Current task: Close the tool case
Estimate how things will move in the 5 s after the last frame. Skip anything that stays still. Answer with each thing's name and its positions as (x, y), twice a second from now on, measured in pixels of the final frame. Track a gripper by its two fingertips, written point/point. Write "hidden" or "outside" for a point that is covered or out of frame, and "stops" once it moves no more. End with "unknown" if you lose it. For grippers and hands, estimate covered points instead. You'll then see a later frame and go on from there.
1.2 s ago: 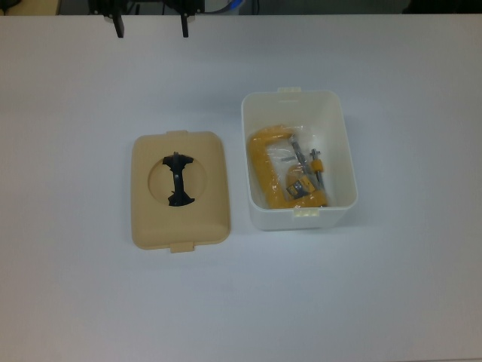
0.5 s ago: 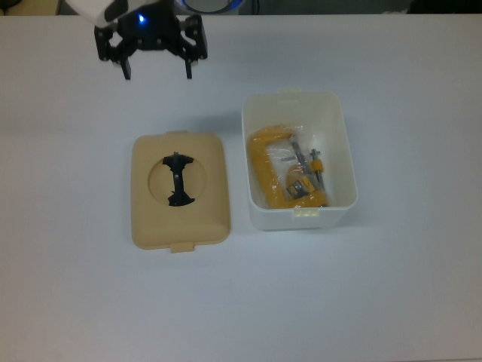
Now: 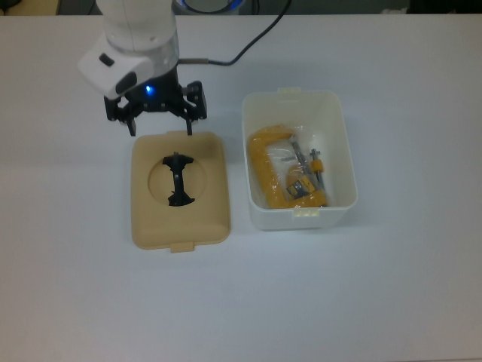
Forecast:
tan case lid with black handle: (180, 190) (180, 190) (182, 190) (188, 190) (155, 184) (176, 160) (220, 136) (275, 129) (282, 132) (288, 144) (297, 145)
gripper: (137, 132)/(189, 132) (151, 166)/(198, 164) (172, 174)/(197, 173) (184, 174)/(189, 174) (146, 170)/(152, 170) (137, 133)/(144, 132) (216, 111)/(223, 111) (279, 102)/(286, 102) (285, 109)/(291, 109) (291, 124)/(297, 124) (298, 124)/(304, 124)

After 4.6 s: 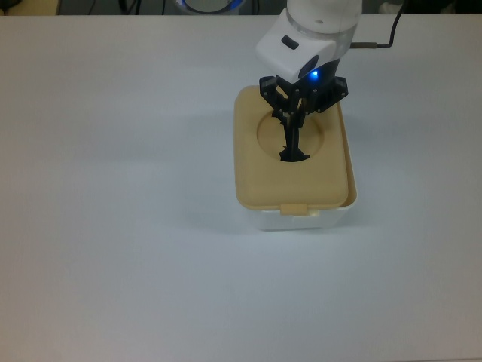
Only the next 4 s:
tan case lid with black handle: (290, 146) (298, 144) (305, 143) stops
gripper: (293, 125)/(299, 125) (302, 123)/(308, 123) (301, 121)/(330, 120) (266, 100)/(322, 102) (175, 26)/(236, 35) (141, 4)/(201, 13) (138, 8)/(196, 17) stops

